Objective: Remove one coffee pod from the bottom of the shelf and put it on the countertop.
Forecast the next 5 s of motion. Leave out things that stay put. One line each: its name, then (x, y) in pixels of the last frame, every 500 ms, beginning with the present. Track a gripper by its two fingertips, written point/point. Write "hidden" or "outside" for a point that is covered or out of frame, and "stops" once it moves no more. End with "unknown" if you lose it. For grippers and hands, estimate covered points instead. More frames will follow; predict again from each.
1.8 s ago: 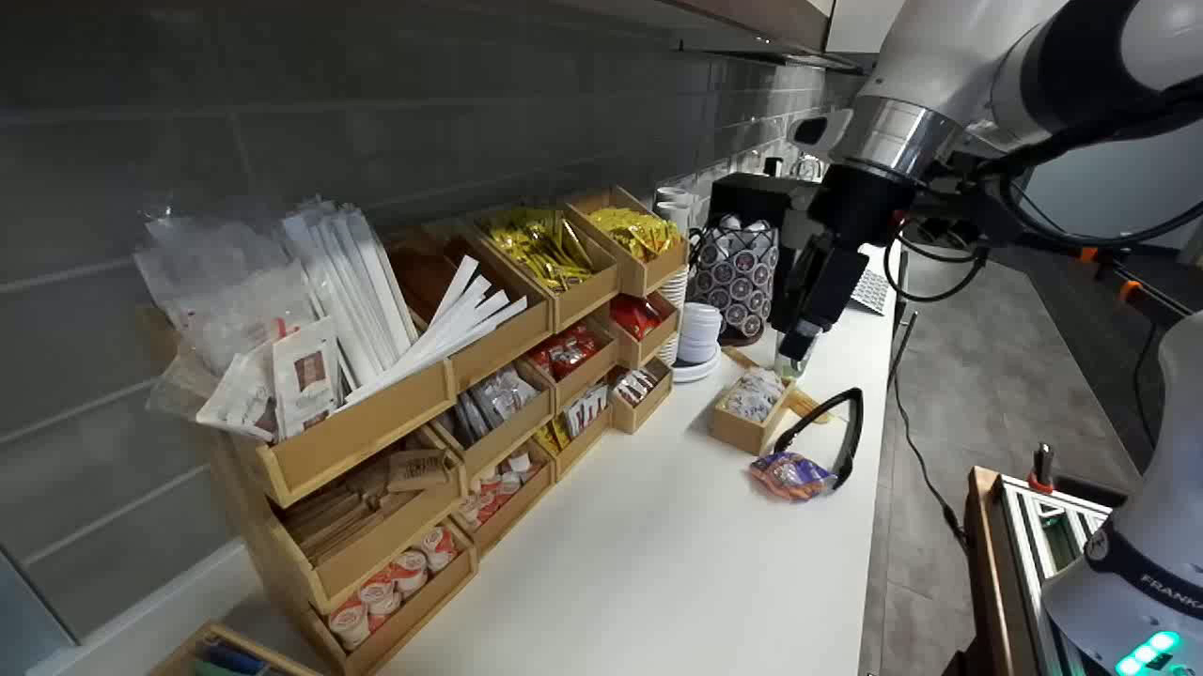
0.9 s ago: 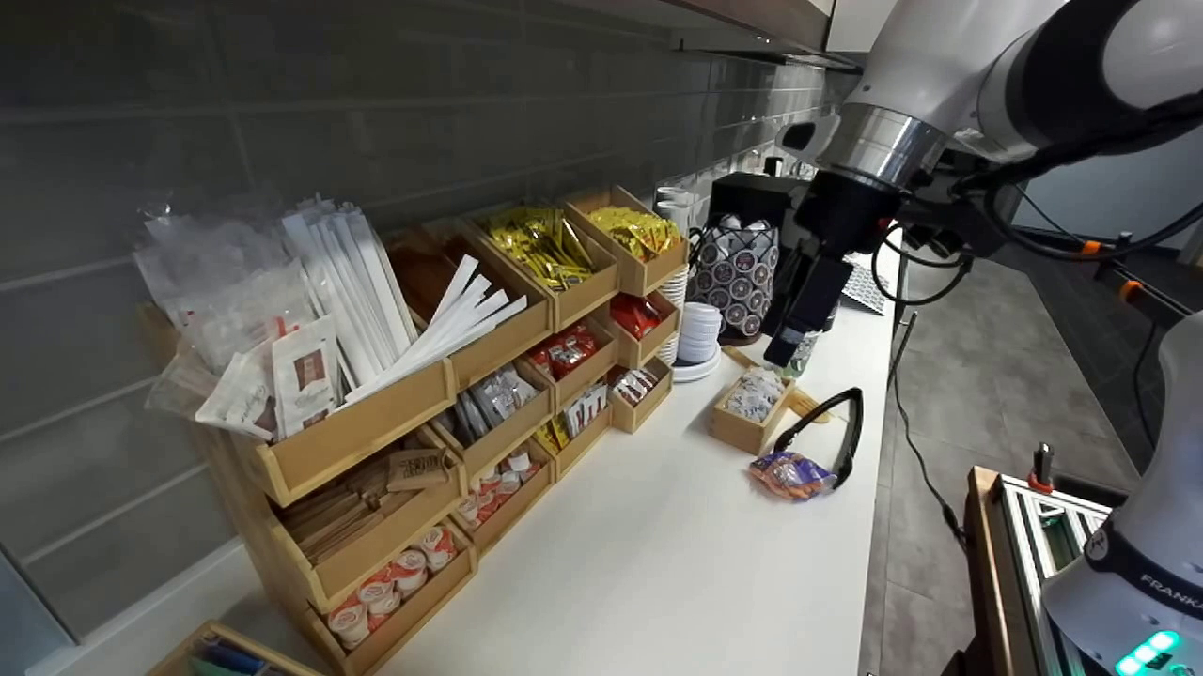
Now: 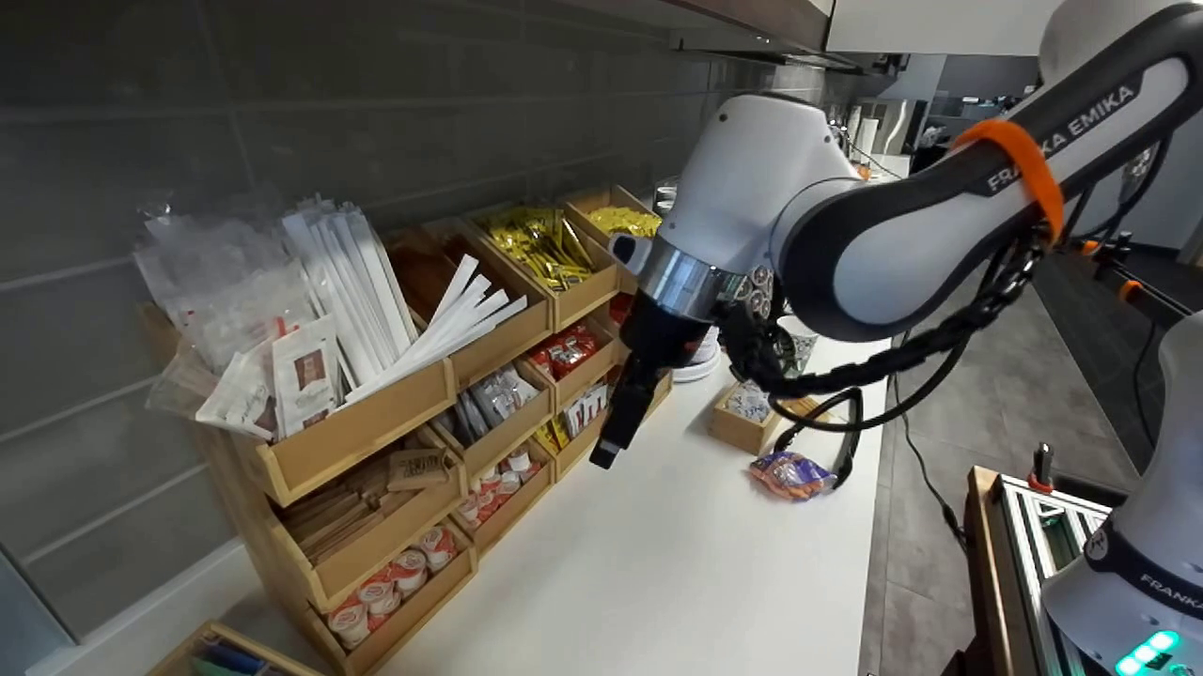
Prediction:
gripper: (614, 416)/(600, 461) (581, 459)/(556, 511) (575, 471)/(548, 526) (545, 488)/(515, 549) (514, 501)/(483, 567) (487, 502)/(453, 570) (470, 505)/(432, 574) (465, 508)/(424, 577) (455, 515)/(403, 577) (454, 534)/(396, 589) (448, 536)/(400, 579)

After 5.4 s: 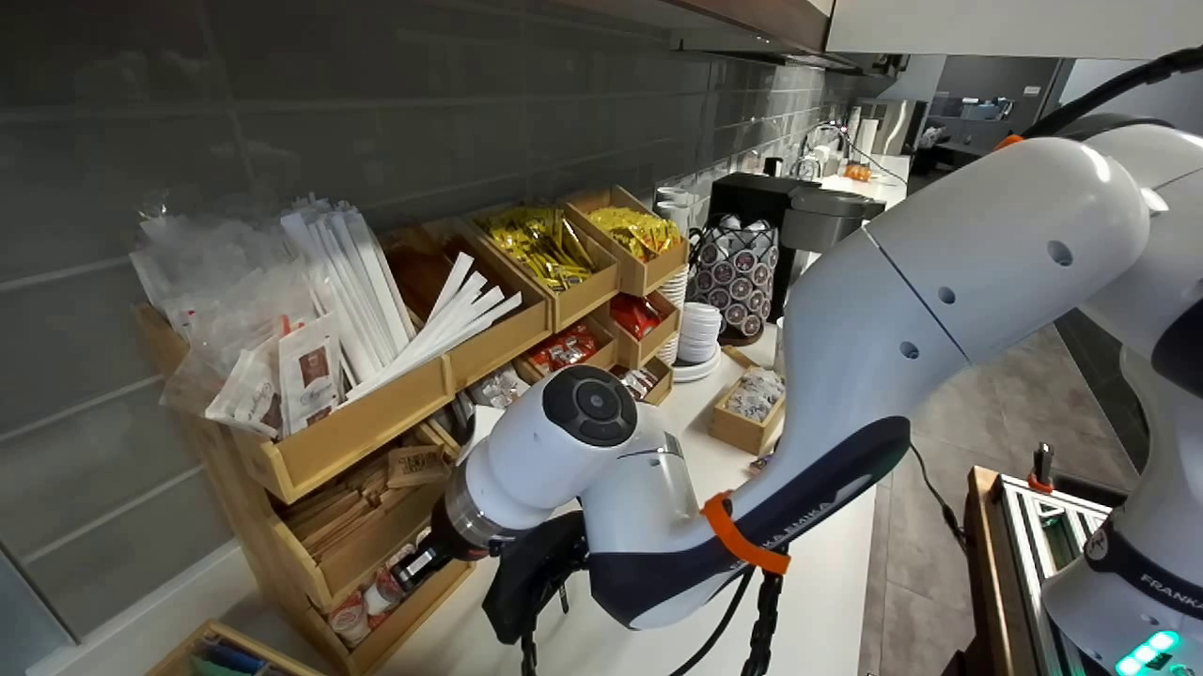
small white pod with red-orange lid: (382, 595) (381, 596) (380, 597) (381, 596) (430, 595) (473, 598) (496, 602) (520, 606) (523, 611) stops
gripper: (433, 554)/(412, 572) (418, 562)/(417, 562) (401, 565)/(401, 566) (394, 571)/(394, 572) (437, 579)/(436, 580) (486, 592)/(486, 592) (521, 589)/(520, 590) (536, 585)/(525, 593) (556, 573)/(516, 604) (565, 571)/(512, 609) (562, 577)/(508, 614)

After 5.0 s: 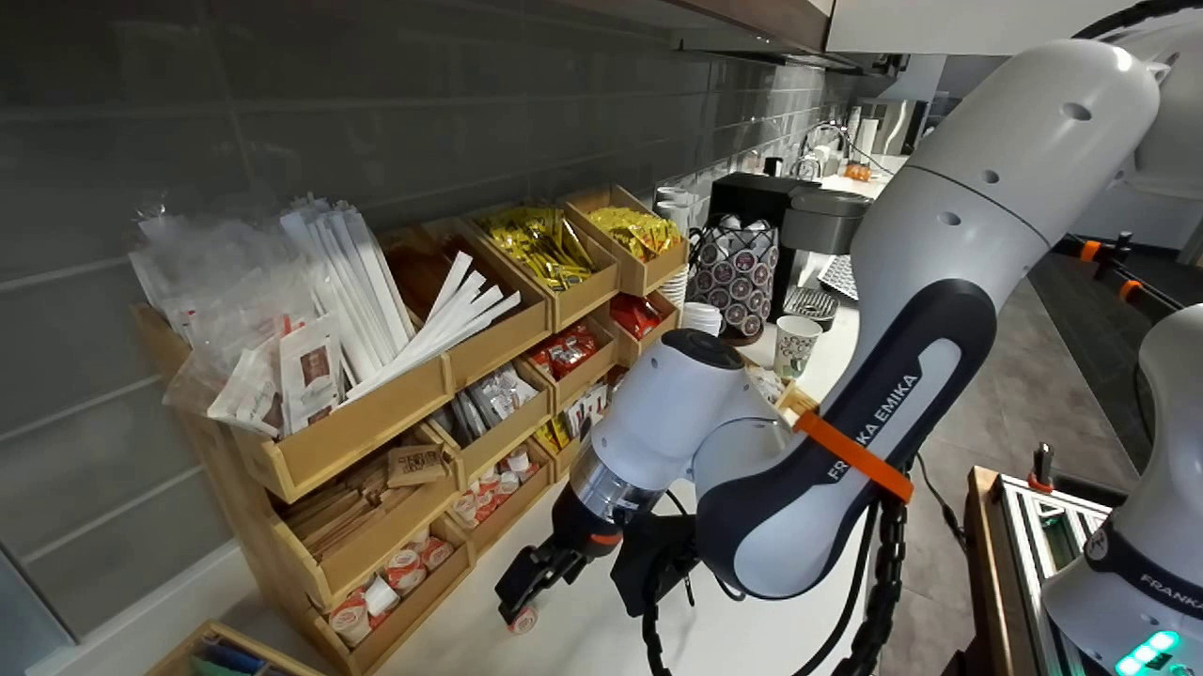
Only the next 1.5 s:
gripper: (562, 577)/(508, 614) (571, 555)/(517, 590) (584, 536)/(532, 572) (594, 525)/(545, 567)

